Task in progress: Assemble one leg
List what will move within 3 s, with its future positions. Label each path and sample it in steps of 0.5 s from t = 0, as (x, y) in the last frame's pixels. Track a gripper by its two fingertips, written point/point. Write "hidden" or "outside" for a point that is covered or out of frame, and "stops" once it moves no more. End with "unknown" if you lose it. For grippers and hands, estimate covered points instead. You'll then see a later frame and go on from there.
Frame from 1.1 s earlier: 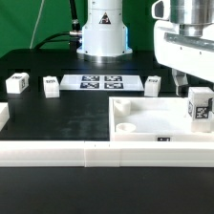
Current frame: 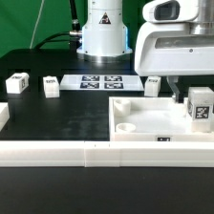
white leg with marker tags: (201, 110) (201, 110) (199, 110) (199, 111) (197, 111) (196, 111) (195, 111)
gripper: (181, 103)/outside (191, 102)/(211, 102) (190, 101)/(210, 103) (194, 101)/(208, 105) (199, 100)/(203, 105) (197, 100)/(196, 106) (199, 97)/(198, 109)

